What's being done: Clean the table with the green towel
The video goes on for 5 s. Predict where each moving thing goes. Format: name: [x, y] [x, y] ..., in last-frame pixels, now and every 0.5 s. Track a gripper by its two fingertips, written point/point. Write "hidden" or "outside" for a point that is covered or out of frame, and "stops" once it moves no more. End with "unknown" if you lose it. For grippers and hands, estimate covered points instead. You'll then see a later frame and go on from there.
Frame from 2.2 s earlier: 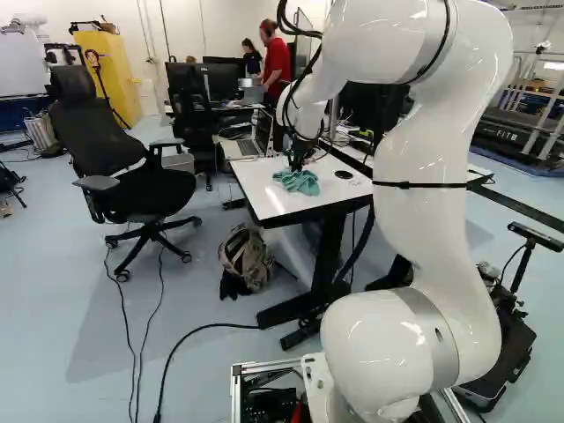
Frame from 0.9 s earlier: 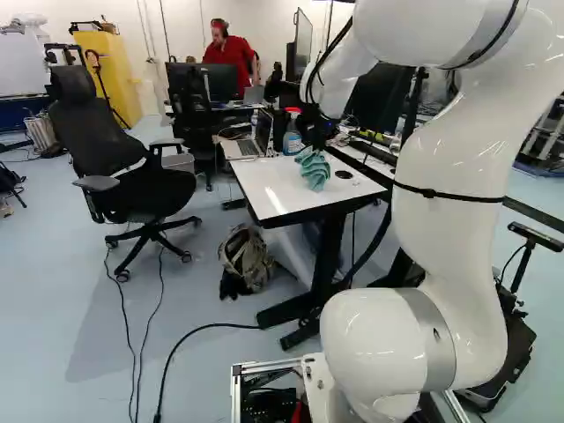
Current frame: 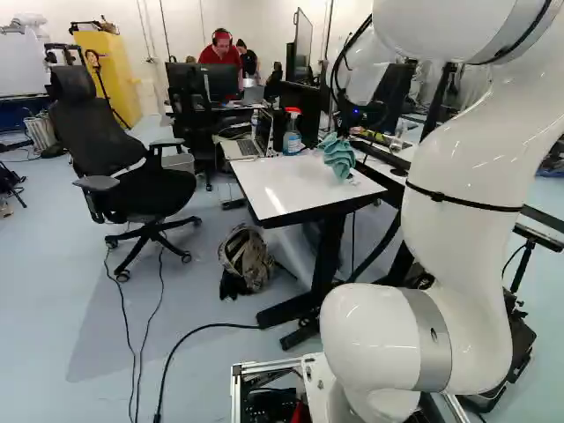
green towel: [338, 156] [352, 160] [359, 161] [356, 165] [354, 170] [354, 175] [354, 178] [354, 180] [354, 180] [356, 180] [364, 183]
robot's right gripper: [337, 139]/[339, 139] [352, 141]/[353, 141] [359, 142]/[360, 142] [357, 148]/[358, 148] [354, 156]/[356, 156] [352, 164]/[354, 164] [351, 172]/[352, 172] [349, 178]/[350, 178] [349, 179]/[350, 179] [351, 180]/[353, 181] [362, 183]/[363, 183]

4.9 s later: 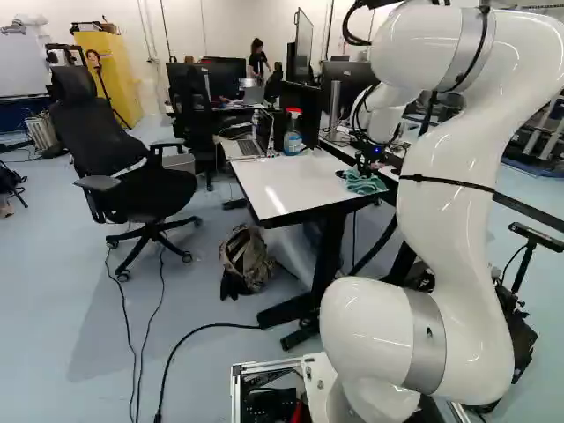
green towel: [364, 182] [362, 183] [360, 184] [357, 185] [354, 186] [349, 186] [344, 185] [338, 185] [332, 185] [325, 184] [312, 183]
robot's right gripper: [360, 182]/[362, 182] [357, 184]/[358, 184] [344, 183]/[345, 183] [345, 187]/[346, 187] [351, 184]/[352, 185] [347, 181]/[348, 181] [341, 177]/[342, 177] [332, 171]/[333, 171] [322, 171]/[323, 171] [320, 171]/[321, 171] [306, 168]/[307, 168]

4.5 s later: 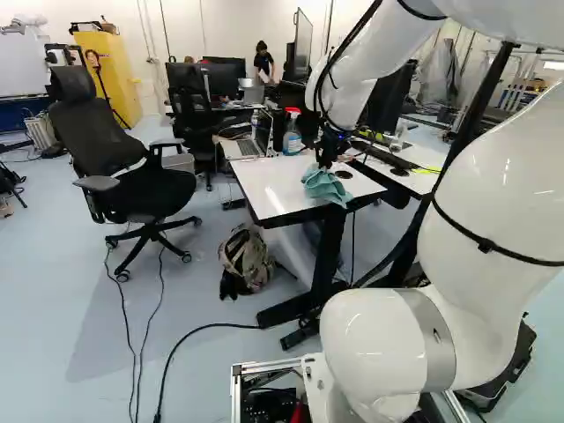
green towel: [325, 184] [312, 183] [298, 181] [284, 180] [273, 179] [270, 183] [269, 188] stops
robot's right gripper: [320, 171]/[321, 171] [306, 168]/[307, 168] [292, 167]/[293, 167] [278, 166]/[279, 166] [265, 165]/[266, 165] [257, 166]/[273, 164] [249, 164]/[283, 160] [249, 164]/[283, 160] [252, 166]/[285, 162] [257, 169]/[290, 165] [264, 173]/[298, 170]

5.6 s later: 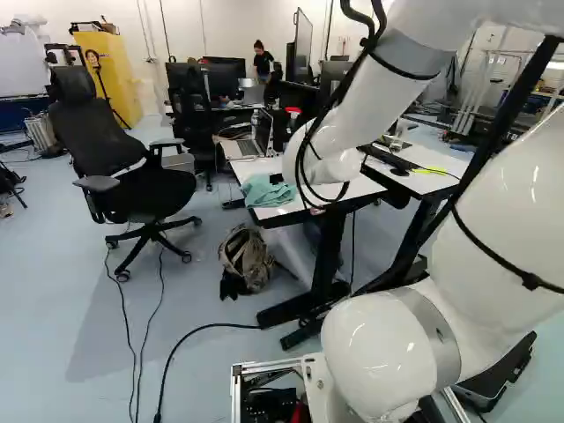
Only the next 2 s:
robot's right gripper: [275, 180]/[310, 178] [282, 186]/[318, 184] [287, 190]/[325, 188] [290, 192]/[328, 191] [291, 193]/[329, 191]

